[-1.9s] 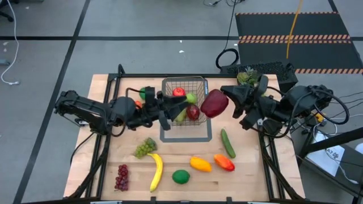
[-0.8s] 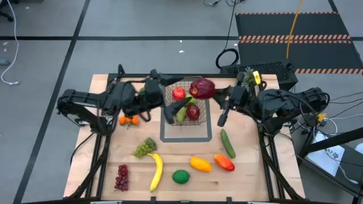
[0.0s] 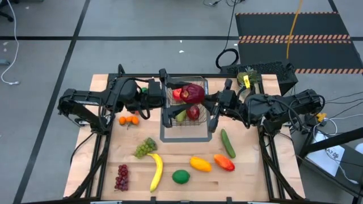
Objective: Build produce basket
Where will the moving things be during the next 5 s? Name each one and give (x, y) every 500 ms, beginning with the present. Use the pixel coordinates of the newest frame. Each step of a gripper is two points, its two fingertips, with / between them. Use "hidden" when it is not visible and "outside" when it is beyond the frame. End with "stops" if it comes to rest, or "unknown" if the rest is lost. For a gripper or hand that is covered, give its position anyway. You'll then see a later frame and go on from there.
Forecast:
dark red apple: (192, 93) (191, 93) (180, 74) (178, 73) (191, 76) (195, 82) (192, 86) (191, 89) (192, 91) stops
robot's left gripper: (192, 85)/(194, 103) (191, 83)/(193, 101) (179, 65)/(181, 75) (172, 72)/(180, 76) (189, 74)/(198, 74) (192, 84)/(201, 82) (186, 84)/(196, 83) (185, 86)/(195, 84) (186, 87)/(198, 85) (191, 80)/(200, 79) (167, 77)/(173, 78)
robot's right gripper: (196, 97)/(196, 97) (196, 99)/(198, 94) (202, 117)/(207, 103) (209, 123)/(213, 109) (226, 105)/(230, 92) (243, 92)/(248, 79) (244, 89)/(250, 76) (243, 88)/(249, 75) (243, 88)/(249, 75) (242, 88)/(248, 76) (232, 91)/(240, 81)

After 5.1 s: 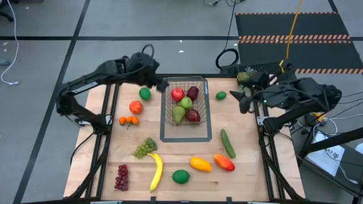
robot's left gripper: (164, 82)/(169, 85) (149, 114)/(152, 119) (149, 134)/(152, 139) (151, 138)/(154, 142) (152, 136)/(155, 140) stops
robot's right gripper: (230, 92)/(238, 83) (215, 110)/(223, 105) (213, 118)/(222, 113) (217, 109)/(225, 102) (224, 126)/(227, 116) (228, 155)/(228, 142) (230, 176)/(230, 160) (228, 172)/(231, 158) (227, 169)/(229, 156) (225, 168)/(228, 156) (223, 169)/(226, 160)

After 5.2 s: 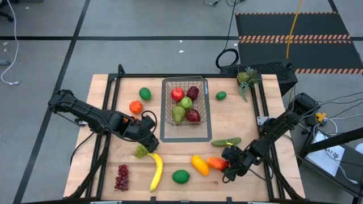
red-orange mango: (217, 163) (215, 167) (213, 148) (214, 125) (221, 109) (225, 104) (229, 100) (233, 96) (232, 90) (234, 84) (241, 79)
robot's left gripper: (154, 136)/(158, 140) (154, 136)/(158, 140) (155, 136)/(159, 140) (162, 136)/(165, 140) (162, 135)/(165, 139) (170, 129)/(174, 132) (178, 120)/(181, 120) (179, 116)/(183, 117) stops
robot's right gripper: (222, 172)/(225, 165) (219, 175)/(223, 172) (214, 157)/(214, 158) (215, 135)/(210, 135) (221, 119)/(213, 118) (228, 115)/(217, 115) (245, 111)/(231, 110) (236, 108)/(224, 107) (234, 102)/(222, 101) (236, 95)/(224, 93) (235, 92)/(226, 83)

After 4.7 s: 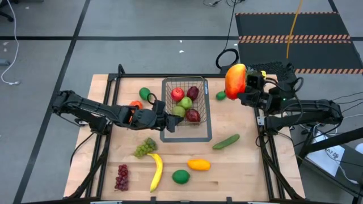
red-orange mango: (235, 82) (245, 77) (257, 72) (257, 66) (251, 55) (239, 61) (228, 66) (220, 70) (215, 79) (210, 90) (204, 96)
robot's left gripper: (181, 117)/(184, 118) (181, 117)/(184, 118) (181, 117)/(184, 118) (181, 112)/(184, 113) (181, 114)/(184, 114) (181, 115)/(184, 115) (181, 115)/(184, 115) (183, 115)/(186, 116) (186, 119)/(187, 121) (179, 110)/(180, 114) (178, 103)/(181, 110)
robot's right gripper: (236, 94)/(225, 91) (238, 90)/(232, 77) (245, 77)/(250, 59) (244, 64)/(255, 48) (240, 56)/(254, 43) (226, 58)/(235, 52) (224, 62)/(233, 55) (219, 68)/(228, 57) (208, 88)/(214, 77) (207, 99)/(207, 96) (199, 111)/(197, 112)

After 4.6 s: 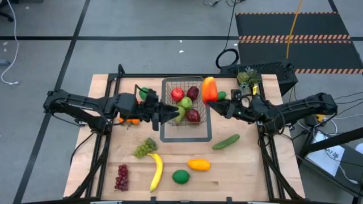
red-orange mango: (209, 92) (203, 97) (197, 102) (192, 105) (192, 105) (193, 105) (189, 100) (185, 95) (181, 90) (192, 92) (193, 100)
robot's left gripper: (179, 109)/(180, 114) (179, 103)/(182, 108) (184, 97)/(188, 97) (194, 101)/(197, 102) (195, 100)/(197, 101) (196, 102)/(197, 103) (195, 100)/(194, 102) (191, 90)/(190, 92) (182, 85)/(187, 88) (191, 90)/(197, 91) (193, 97)/(199, 99)
robot's right gripper: (206, 101)/(205, 100) (197, 112)/(196, 113) (193, 115)/(191, 117) (191, 112)/(190, 114) (191, 112)/(189, 114) (192, 111)/(189, 112) (193, 111)/(190, 114) (195, 126)/(190, 127) (197, 121)/(191, 122) (209, 106)/(198, 108) (216, 95)/(206, 95)

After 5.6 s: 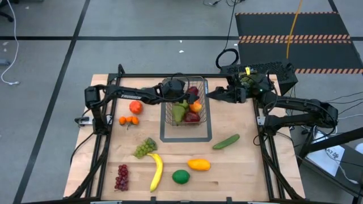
robot's left gripper: (190, 95)/(199, 97) (188, 79)/(194, 80) (174, 90)/(178, 93) (162, 110)/(165, 115) (162, 122)/(164, 127) (168, 126)/(170, 131) (169, 131)/(172, 135) (168, 133)/(172, 136) (170, 131)/(173, 133) (175, 127)/(178, 129) (174, 127)/(177, 130)
robot's right gripper: (215, 96)/(206, 95) (212, 96)/(205, 96) (205, 97)/(202, 96) (203, 123)/(203, 118) (201, 158)/(203, 152) (212, 169)/(214, 157) (214, 169)/(213, 156) (209, 172)/(207, 159) (204, 172)/(203, 159) (203, 170)/(202, 160) (206, 166)/(204, 156)

